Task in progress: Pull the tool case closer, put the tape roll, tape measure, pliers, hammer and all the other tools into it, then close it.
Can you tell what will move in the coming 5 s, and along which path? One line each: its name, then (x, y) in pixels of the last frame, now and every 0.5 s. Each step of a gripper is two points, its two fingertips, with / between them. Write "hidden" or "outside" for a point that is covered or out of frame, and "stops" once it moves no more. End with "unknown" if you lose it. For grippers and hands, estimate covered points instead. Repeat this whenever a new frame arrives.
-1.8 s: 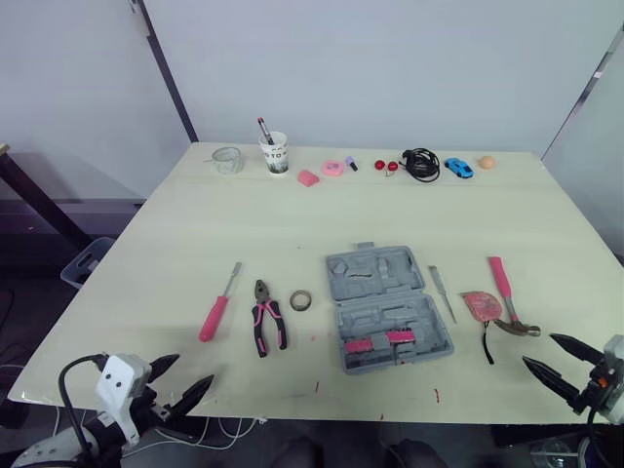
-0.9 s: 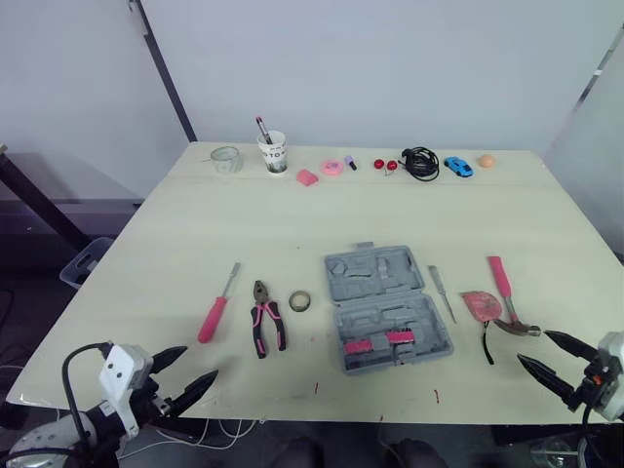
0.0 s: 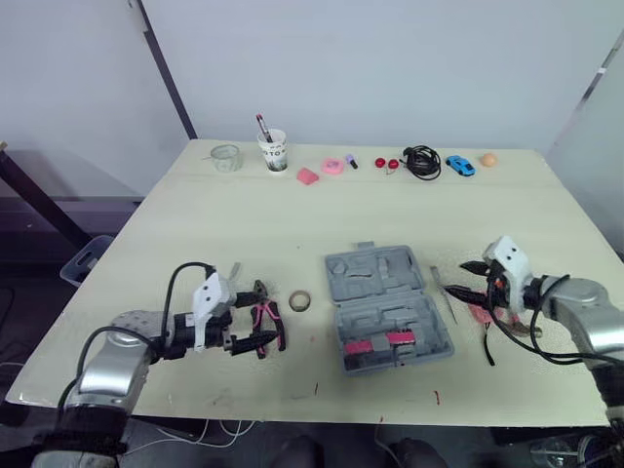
grey plastic tool case: (386, 308) (386, 308) (386, 308) (383, 309) (379, 310) (377, 321) (377, 339) (374, 351) (373, 361) (374, 370) (376, 371)
left gripper: (266, 296)/(280, 333) (300, 310)/(303, 315) (310, 311)/(312, 316) (317, 309)/(319, 313) (325, 305)/(325, 309) (330, 311)/(328, 315) (328, 327)/(326, 331) (325, 336)/(324, 340) (324, 344)/(322, 348) (323, 354)/(321, 358) (324, 356)/(322, 360)
right gripper: (459, 265)/(444, 288) (433, 279)/(432, 283) (425, 285)/(424, 289) (419, 290)/(418, 294) (416, 296)/(415, 300) (418, 311)/(418, 315) (420, 328)/(421, 332) (419, 340)/(420, 344) (420, 350)/(421, 354) (422, 359)/(423, 363) (424, 360)/(425, 364)

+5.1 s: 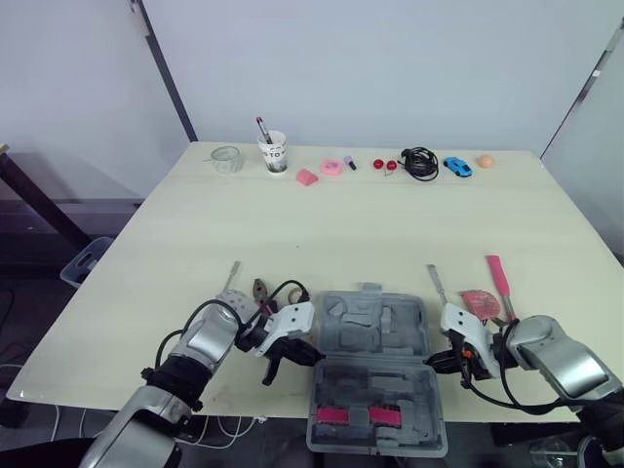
left gripper: (325, 356)/(323, 360) (328, 356)/(326, 360) (330, 356)/(328, 360) (331, 356)/(329, 360) (329, 356)/(327, 360) (301, 362)/(301, 367) (255, 332)/(257, 336) (187, 346)/(214, 363) (180, 335)/(209, 364) (222, 304)/(237, 341) (250, 294)/(256, 330)
right gripper: (424, 361)/(425, 365) (428, 362)/(429, 366) (429, 364)/(430, 368) (430, 364)/(431, 368) (431, 364)/(432, 368) (455, 359)/(455, 363) (498, 334)/(496, 338) (559, 343)/(532, 360) (556, 321)/(524, 343) (482, 286)/(464, 320) (461, 280)/(448, 318)

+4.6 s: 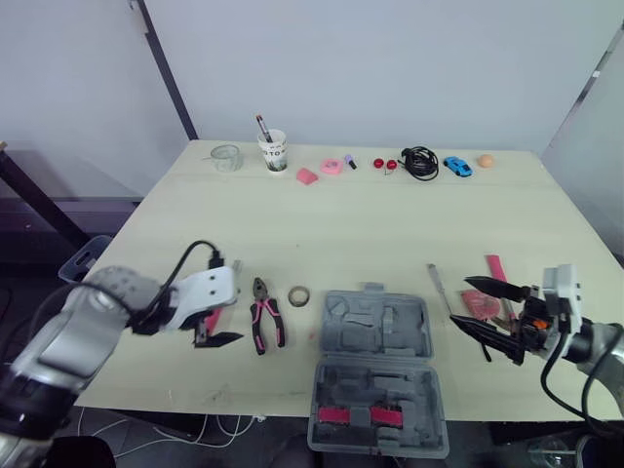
small dark tape roll: (298, 297) (298, 297) (298, 297) (298, 297) (298, 297) (298, 297) (304, 291) (342, 299) stops
left gripper: (232, 297)/(244, 335) (254, 293)/(259, 328) (277, 289)/(275, 321) (299, 285)/(291, 314) (301, 287)/(293, 312) (301, 291)/(295, 307) (308, 285)/(302, 300) (346, 294)/(339, 310) (346, 296)/(340, 312) stops
right gripper: (464, 279)/(449, 316) (460, 280)/(447, 319) (456, 282)/(445, 322) (452, 284)/(443, 325) (452, 284)/(442, 327) (448, 285)/(439, 333) (449, 289)/(441, 336) (459, 295)/(450, 341) (461, 296)/(452, 342) stops

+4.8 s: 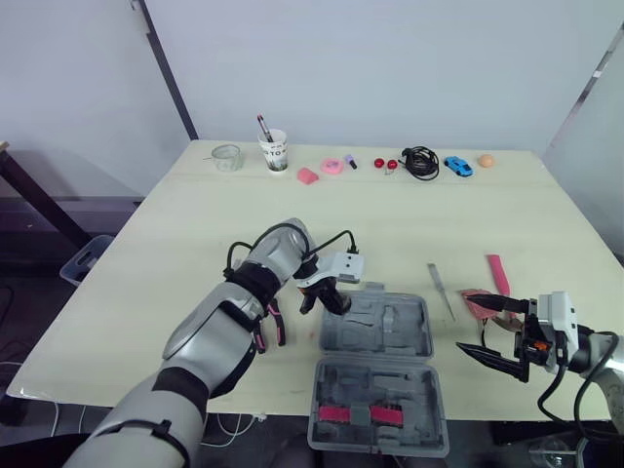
left gripper: (346, 298)/(340, 314) (346, 297)/(339, 318) (345, 296)/(338, 322) (345, 294)/(336, 327) (351, 285)/(342, 319) (345, 288)/(344, 304) (350, 292)/(349, 306) (353, 298)/(354, 310) (331, 291)/(334, 303) (310, 284)/(313, 295) (282, 294)/(291, 311)
right gripper: (465, 297)/(455, 343) (464, 297)/(455, 343) (464, 296)/(454, 342) (463, 295)/(453, 341) (461, 293)/(450, 339) (461, 292)/(449, 337) (458, 293)/(445, 337) (458, 292)/(444, 335) (476, 285)/(456, 321) (495, 278)/(468, 307) (507, 288)/(478, 314)

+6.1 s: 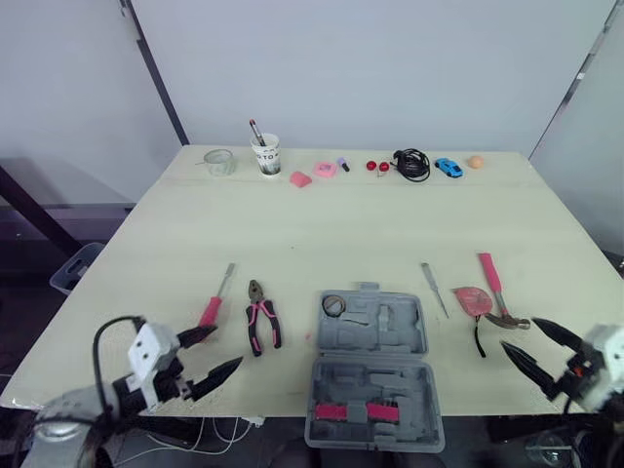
pink tape measure: (474, 301) (474, 301) (474, 301) (474, 301) (471, 312) (465, 339) (461, 355) stops
left gripper: (217, 327)/(243, 358) (269, 306)/(284, 348) (320, 285)/(325, 337) (337, 280)/(338, 336) (338, 285)/(338, 344) (336, 291)/(333, 352) (330, 297)/(322, 359) (316, 302)/(302, 364) (310, 298)/(297, 362) (308, 304)/(294, 369) (309, 304)/(295, 369)
right gripper: (532, 319)/(501, 341) (509, 322)/(479, 336) (486, 326)/(456, 332) (475, 323)/(462, 324) (469, 334)/(463, 336) (463, 364)/(457, 367) (467, 372)/(456, 392) (472, 340)/(457, 382) (464, 333)/(457, 375) (454, 337)/(455, 378) (455, 339)/(456, 378)

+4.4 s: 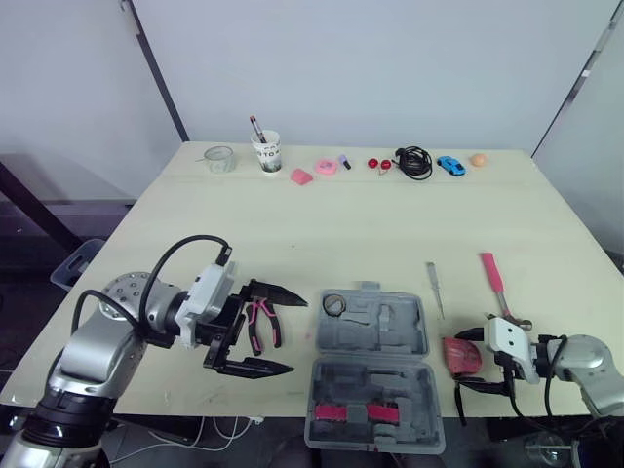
pink tape measure: (461, 355) (462, 356) (462, 358) (457, 341) (451, 319) (437, 305) (411, 303) (408, 307) (405, 310) stops
left gripper: (308, 304)/(293, 369) (309, 304)/(294, 369) (310, 304)/(295, 369) (309, 301)/(296, 365) (307, 296)/(298, 359) (301, 289)/(296, 348) (287, 278)/(292, 331) (287, 280)/(293, 332) (289, 281)/(295, 333) stops
right gripper: (454, 336)/(454, 378) (455, 338)/(456, 378) (455, 340)/(458, 378) (451, 323)/(453, 360) (446, 301)/(447, 338) (433, 288)/(434, 323) (408, 290)/(410, 320) (402, 294)/(406, 323) (400, 294)/(404, 323) (395, 285)/(396, 307) (394, 285)/(389, 302)

